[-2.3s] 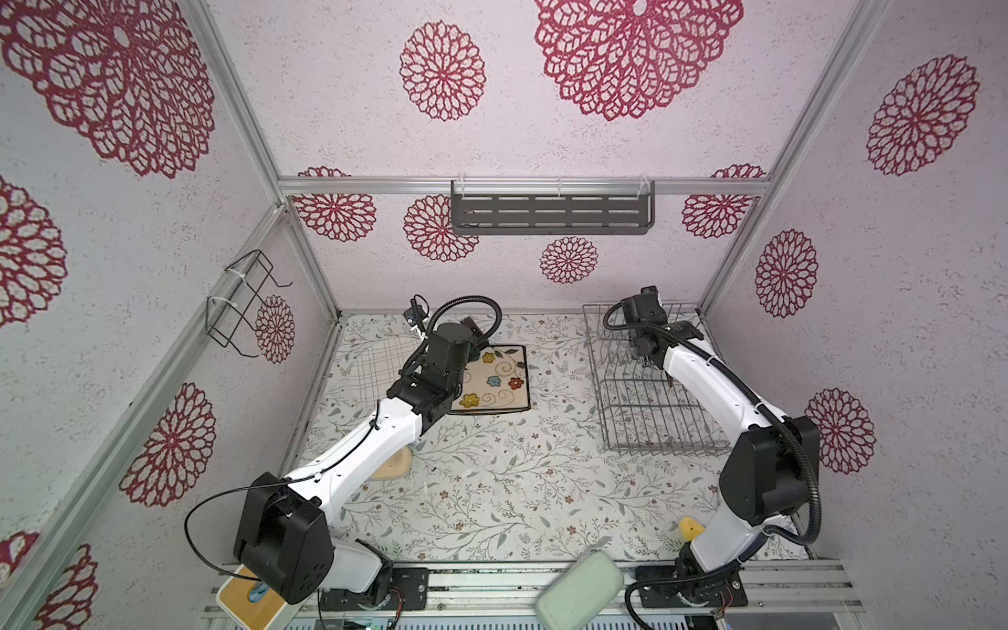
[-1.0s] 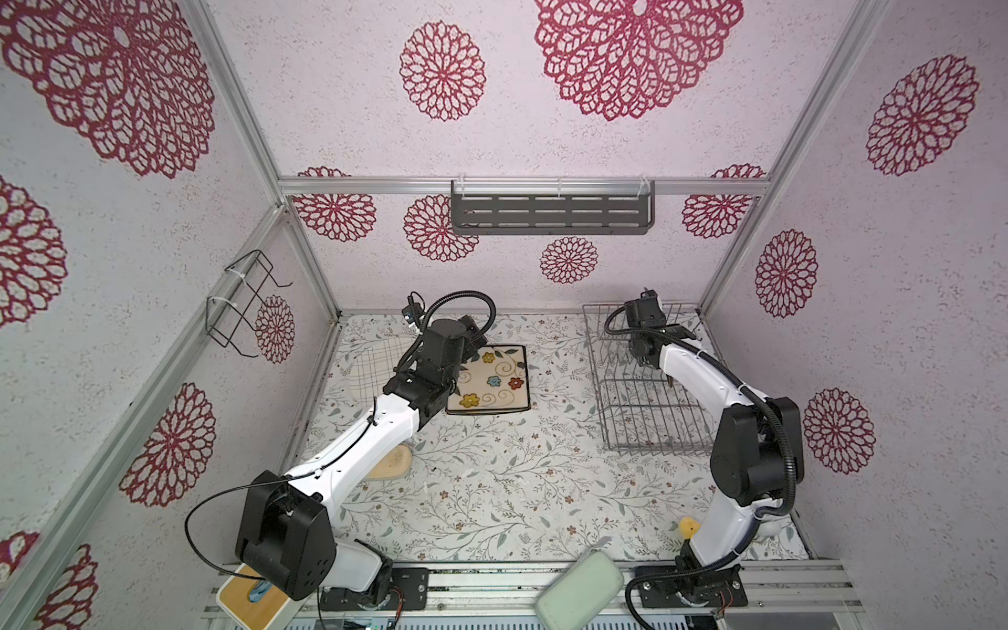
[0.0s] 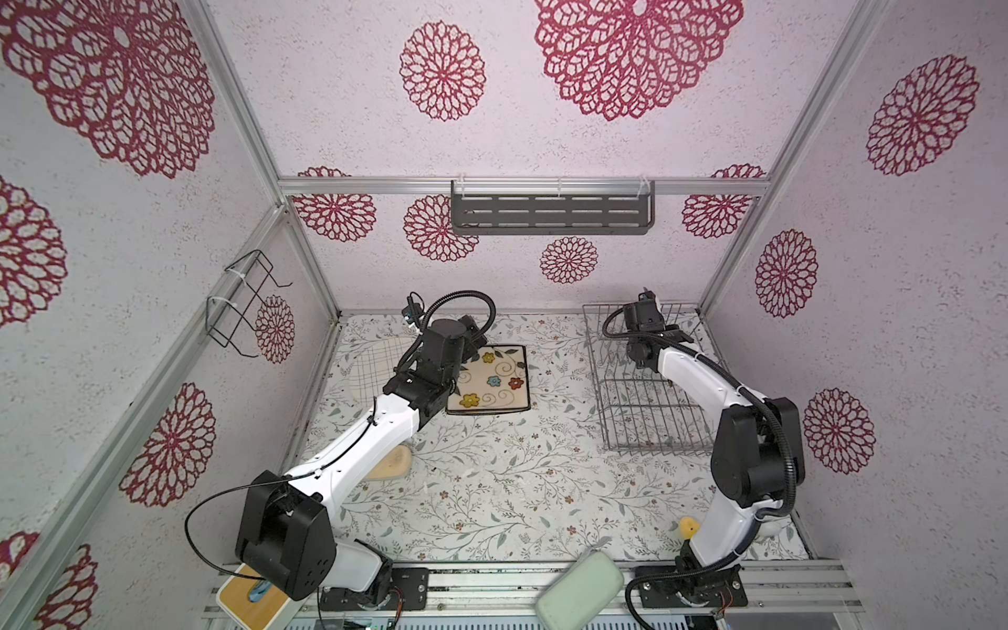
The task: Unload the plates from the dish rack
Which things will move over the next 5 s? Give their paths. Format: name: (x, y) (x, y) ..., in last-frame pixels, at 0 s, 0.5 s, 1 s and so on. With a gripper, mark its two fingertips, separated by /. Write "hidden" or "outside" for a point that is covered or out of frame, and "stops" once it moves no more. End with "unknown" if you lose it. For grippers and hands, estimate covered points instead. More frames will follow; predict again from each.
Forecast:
black square plate: hidden hidden hidden hidden hidden (641, 326) (616, 339) (591, 349) (584, 347) (580, 337) (572, 328)
robot's left gripper: (438, 343)/(471, 319) (440, 343)/(473, 320) (442, 343)/(475, 320) (443, 343)/(476, 320) (448, 344)/(482, 321) (457, 339)/(489, 317) (463, 337)/(494, 316) (458, 341)/(486, 319) (480, 350)/(500, 323) (499, 351)/(514, 325) (512, 350)/(527, 327)
robot's right gripper: (666, 340)/(672, 339) (666, 339)/(672, 338) (665, 334)/(670, 333) (668, 325)/(674, 324) (668, 315)/(674, 314) (665, 309)/(671, 308) (647, 316)/(652, 317) (628, 335)/(632, 337) (623, 341)/(626, 344) (622, 337)/(623, 340) (616, 331)/(616, 334)

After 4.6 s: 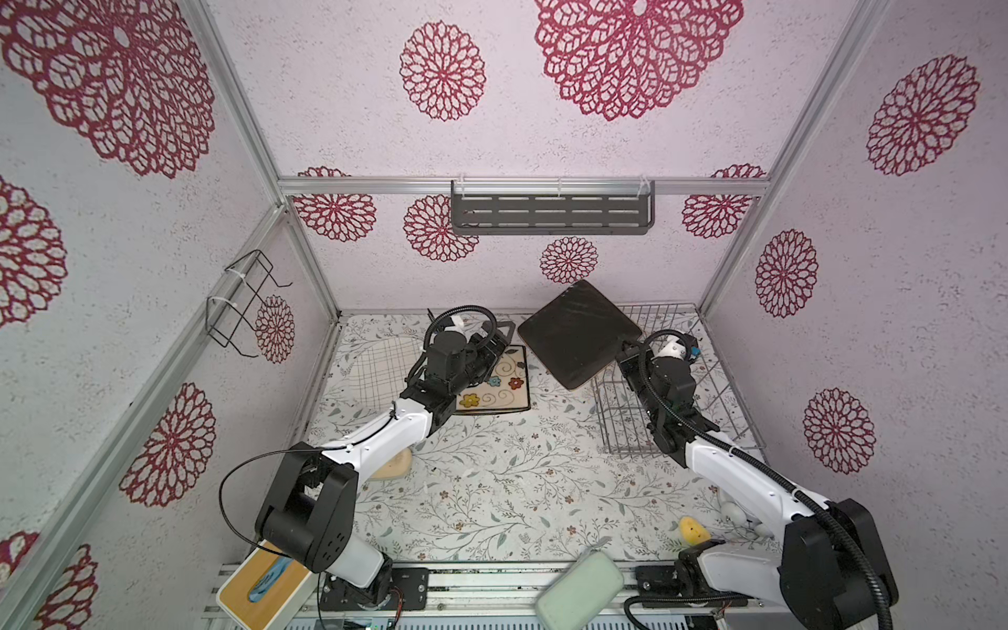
black square plate: (578, 334) (570, 326) (565, 329) (565, 326) (565, 324) (555, 332) (527, 337) (497, 338) (479, 345) (474, 356) (479, 363)
robot's left gripper: (499, 351)/(514, 325) (517, 350)/(533, 328) (531, 345)/(541, 333) (536, 340)/(539, 334) (537, 335)/(539, 331) (530, 340)/(531, 337) (498, 363)/(500, 360) (484, 359)/(485, 355) (468, 374)/(468, 370) (463, 377)/(463, 372) (468, 384)/(468, 380)
robot's right gripper: (620, 336)/(621, 338) (613, 331)/(614, 334) (605, 334)/(606, 337) (607, 333)/(608, 336) (607, 324)/(609, 336) (622, 317)/(623, 339) (649, 307)/(646, 329) (635, 317)/(635, 339) (626, 325)/(629, 346) (611, 336)/(617, 358) (594, 350)/(605, 370)

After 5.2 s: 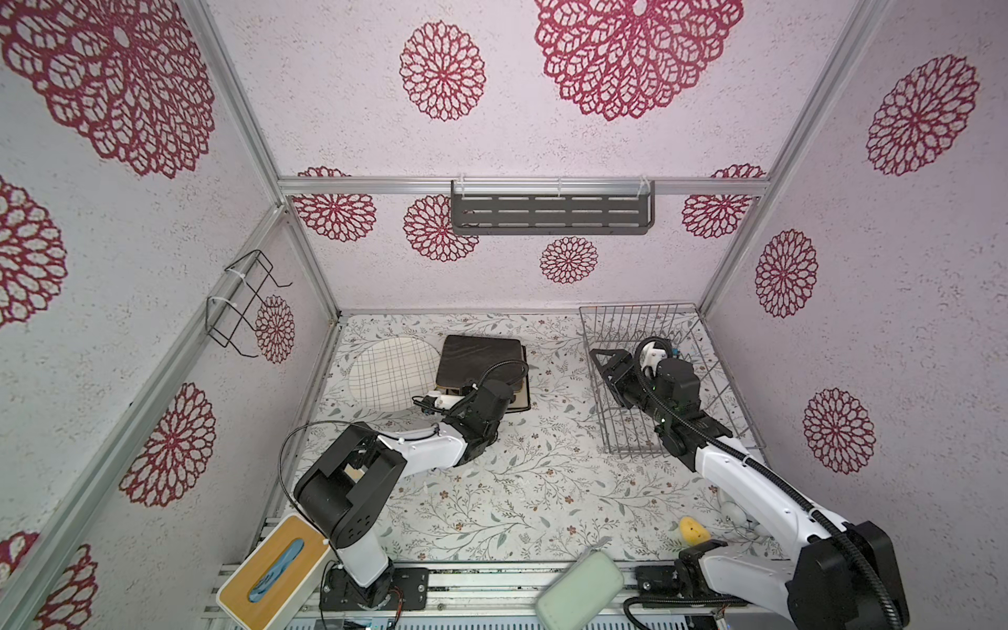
robot's left gripper: (470, 384)/(470, 379) (473, 383)/(473, 378) (475, 383)/(475, 378) (472, 387)/(472, 383) (475, 385)/(475, 379) (478, 387)/(477, 374) (477, 395)/(477, 377) (475, 404)/(476, 382) stops

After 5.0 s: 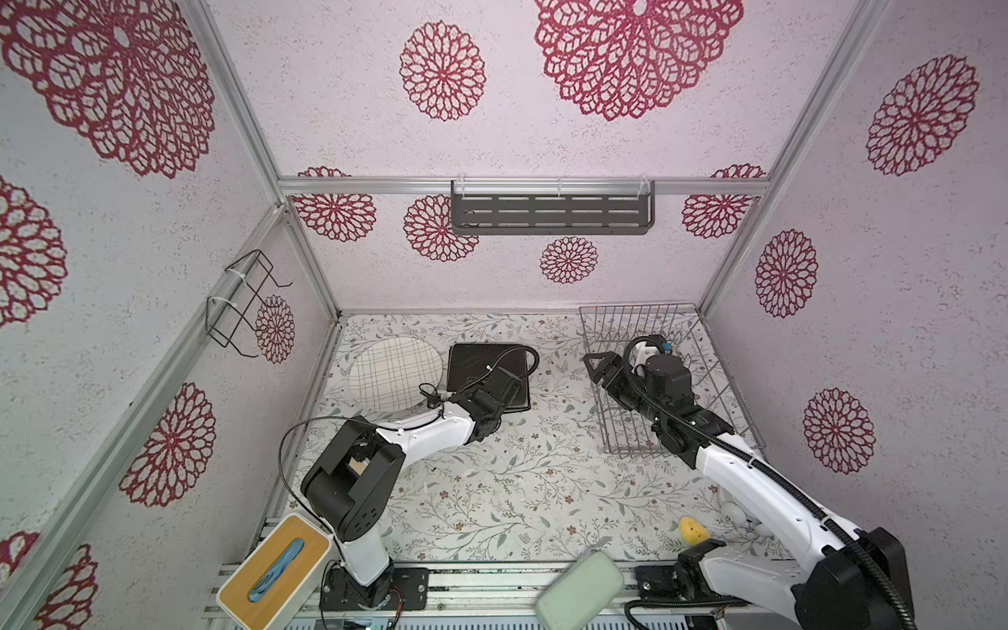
robot's left gripper: (478, 405)/(480, 382) (473, 406)/(475, 375) (426, 399)/(429, 361) (381, 386)/(405, 348) (393, 344)/(439, 327) (384, 345)/(430, 339) (336, 390)/(380, 375) (332, 403)/(374, 390) (347, 396)/(387, 387) stops
robot's right gripper: (585, 357)/(605, 376) (588, 356)/(609, 375) (598, 362)/(623, 381) (604, 364)/(634, 381) (611, 372)/(643, 387) (628, 369)/(667, 381) (641, 374)/(685, 385) (646, 381)/(690, 393) (657, 385)/(702, 398) (661, 401)/(705, 411) (659, 391)/(702, 400)

